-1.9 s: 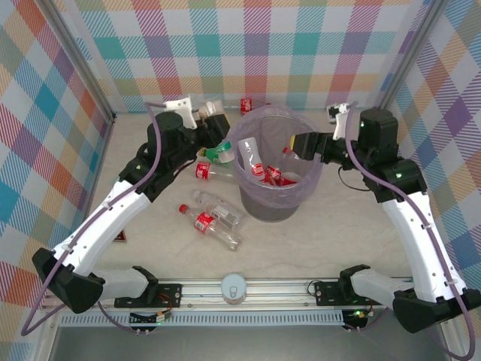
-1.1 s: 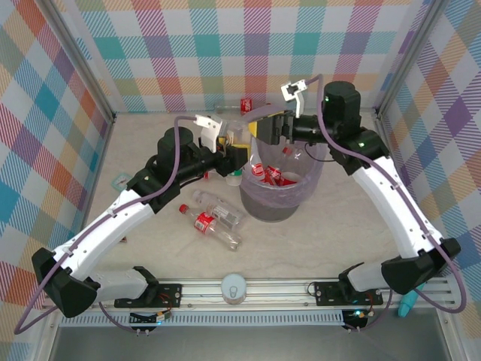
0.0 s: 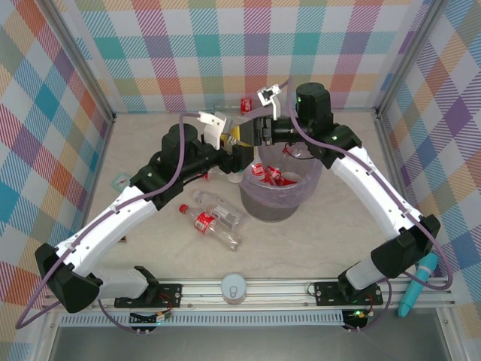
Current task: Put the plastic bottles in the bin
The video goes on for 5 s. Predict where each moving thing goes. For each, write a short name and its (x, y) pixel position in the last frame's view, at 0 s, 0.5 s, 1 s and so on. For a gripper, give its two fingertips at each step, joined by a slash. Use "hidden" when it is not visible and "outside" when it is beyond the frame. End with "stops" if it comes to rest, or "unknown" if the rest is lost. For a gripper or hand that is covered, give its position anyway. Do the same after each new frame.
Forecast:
clear bottle with green neck band: (239, 150) (266, 121) (282, 135) (280, 156) (277, 167) stops
cola bottle with red cap: (212, 227) (212, 227) (212, 227) (215, 228) (218, 227) (214, 225) (191, 183) (187, 150) (194, 138) (211, 131) (247, 121)
robot's left gripper: (237, 133)/(255, 145) (174, 157)/(201, 159) (179, 213)/(198, 202) (198, 224)/(213, 211) (200, 224)/(214, 212) (200, 223)/(211, 214) (177, 179)/(189, 170) (177, 144)/(178, 129) (180, 140)/(179, 126) (186, 137)/(184, 123) (185, 138)/(184, 117)
robot's right gripper: (234, 131)/(244, 127) (256, 101)/(267, 98) (284, 117)/(297, 115) (272, 142)/(284, 139) (271, 141)/(289, 136) (283, 145)/(302, 139) (280, 151)/(297, 144) (241, 150)/(258, 137) (219, 144)/(234, 131) (204, 148)/(218, 136) (208, 143)/(219, 134)

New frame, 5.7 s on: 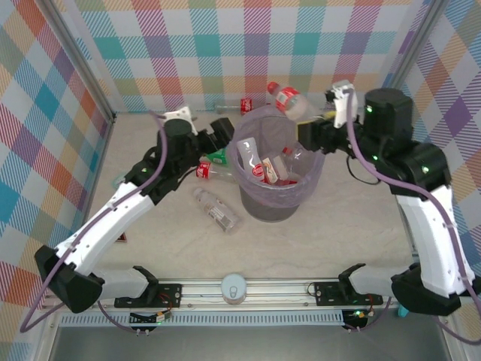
cola bottle with red cap: (298, 108) (300, 132) (301, 147) (289, 151) (276, 156) (275, 153) (271, 144) (272, 153) (273, 161) (276, 167) (289, 166)
bin with purple liner: (275, 162) (275, 162) (275, 162) (275, 162) (275, 162) (275, 162) (273, 159) (273, 158) (273, 158) (276, 158) (289, 157)
robot's left gripper: (201, 130)/(228, 122) (209, 134)/(236, 135) (213, 134)/(239, 136) (219, 137)/(242, 139) (222, 140)/(244, 142) (222, 140)/(244, 143) (223, 141)/(245, 143) (224, 141)/(245, 143) (226, 143)/(247, 145) (231, 145)/(251, 147) (233, 145)/(253, 147)
robot's right gripper: (301, 125)/(320, 118) (310, 145)/(329, 139) (309, 157)/(327, 150) (292, 156)/(308, 151) (278, 150)/(292, 147) (285, 148)/(308, 141) (295, 152)/(310, 148) (300, 146)/(315, 141) (279, 118)/(289, 115) (259, 161)/(268, 158) (285, 124)/(300, 120)

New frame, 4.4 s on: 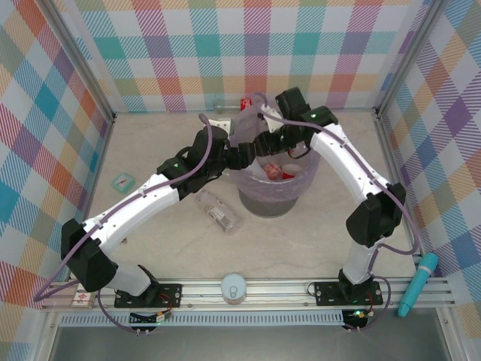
cola bottle with red cap: (274, 168) (286, 166) (299, 165) (310, 165) stops
clear bottle with white cap: (216, 210) (216, 210) (216, 210) (216, 210) (216, 210) (216, 210) (216, 210) (212, 214) (206, 219) (209, 218) (211, 217)
bin with purple liner: (273, 158) (286, 157) (300, 156) (313, 155) stops
robot's left gripper: (230, 145)/(251, 147) (231, 145)/(252, 147) (253, 143)/(273, 146) (276, 138)/(302, 145) (192, 122)/(221, 118) (165, 165)/(188, 152) (176, 177)/(192, 159) (186, 173)/(195, 162) (184, 148)/(190, 140) (188, 149)/(201, 135) (175, 190)/(199, 176)
robot's right gripper: (259, 150)/(268, 147) (273, 132)/(286, 128) (315, 128)/(334, 125) (314, 130)/(332, 127) (290, 114)/(309, 108) (232, 109)/(248, 100) (271, 118)/(290, 108) (330, 132)/(351, 131) (356, 140)/(377, 144) (359, 148)/(371, 154) (358, 148)/(365, 151)

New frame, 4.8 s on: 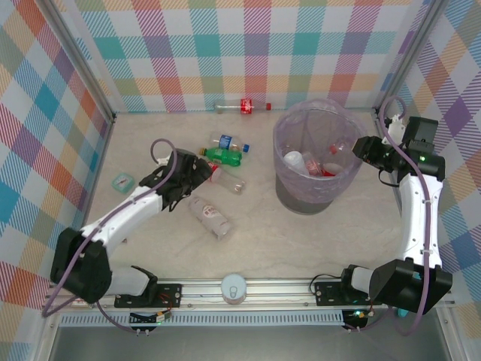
clear bottle with white cap: (210, 217) (213, 215) (215, 209) (223, 180) (264, 117) (286, 117) (301, 134) (313, 147) stops
cola bottle with red cap: (218, 174) (218, 174) (218, 174) (218, 174) (218, 174) (218, 174) (218, 174) (218, 173) (221, 169) (221, 167) (224, 134)
robot's left gripper: (182, 183)/(205, 168) (188, 221)/(211, 207) (207, 213)/(221, 204) (217, 181)/(230, 172) (252, 101)/(266, 95) (301, 130)/(326, 131) (261, 110)/(289, 110) (207, 164)/(225, 151) (211, 171)/(226, 156) (215, 171)/(224, 160) (210, 140)/(220, 131)
robot's right gripper: (358, 148)/(367, 152) (356, 148)/(363, 152) (356, 150)/(364, 153) (355, 150)/(362, 154) (349, 153)/(356, 156) (348, 153)/(355, 156) (351, 151)/(358, 154) stops

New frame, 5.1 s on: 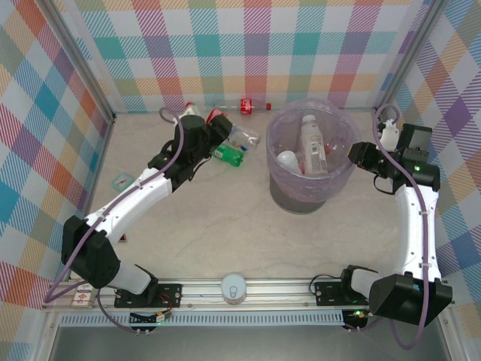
clear bottle with white cap: (313, 147) (312, 148) (308, 151) (300, 157) (296, 159) stops
cola bottle with red cap: (225, 126) (283, 130) (317, 136) (314, 144) (313, 147) stops
green bottle with yellow cap: (224, 153) (222, 157) (220, 159) (220, 159) (220, 159) (220, 159) (220, 159) (218, 161) (214, 158) (207, 135) (223, 115)
bin with purple liner: (312, 154) (312, 154) (308, 156) (298, 161) (295, 163) stops
robot's left gripper: (216, 129)/(227, 120) (280, 115)/(295, 116) (313, 136)/(329, 140) (298, 147)/(325, 157) (211, 136)/(237, 130) (194, 156)/(216, 143) (207, 168)/(226, 155) (212, 165)/(227, 153) (212, 164)/(222, 156) (206, 137)/(218, 132) (224, 112)/(240, 111)
robot's right gripper: (353, 152)/(360, 155) (352, 153)/(359, 156) (352, 155)/(360, 158) (359, 130)/(374, 134) (324, 137)/(335, 137) (311, 150)/(320, 151) (335, 148)/(350, 149) (334, 163)/(349, 165) (332, 167)/(346, 169) (334, 165)/(347, 167) (335, 165)/(344, 167)

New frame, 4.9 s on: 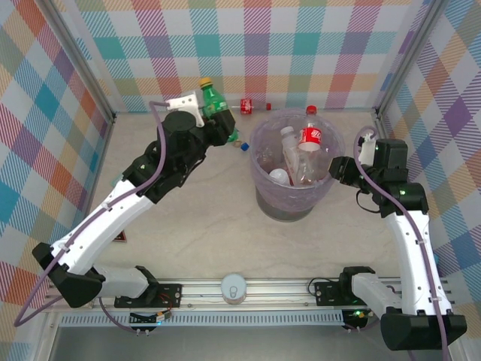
clear bottle with white cap: (296, 159) (296, 159) (296, 159) (295, 159) (293, 159) (292, 159) (292, 159) (292, 159) (296, 158) (309, 156) (319, 153)
cola bottle with red cap: (309, 147) (309, 147) (308, 147) (307, 146) (303, 144) (302, 144) (302, 144) (302, 144) (306, 143) (320, 141) (331, 139)
green bottle with yellow cap: (219, 111) (243, 128) (266, 145) (276, 152) (277, 153) (278, 154) (279, 155) (279, 155) (283, 154) (296, 150) (306, 147)
bin with purple liner: (295, 163) (295, 163) (295, 163) (294, 163) (294, 162) (295, 162) (296, 162) (296, 162) (300, 162) (312, 159) (323, 157)
robot's left gripper: (213, 114)/(228, 112) (267, 132)/(282, 135) (264, 133)/(291, 141) (254, 129)/(270, 134) (269, 137)/(284, 143) (203, 121)/(226, 122) (200, 141)/(223, 136) (218, 149)/(238, 144) (238, 145)/(256, 141) (268, 143)/(285, 140) (280, 137)/(300, 133)
robot's right gripper: (335, 165)/(344, 167) (334, 164)/(342, 166) (333, 163)/(341, 165) (333, 160)/(341, 162) (334, 155)/(341, 157) (350, 138)/(354, 139) (354, 128)/(367, 132) (341, 148)/(352, 151) (340, 154)/(347, 156) (352, 152)/(358, 154) (368, 143)/(380, 147)

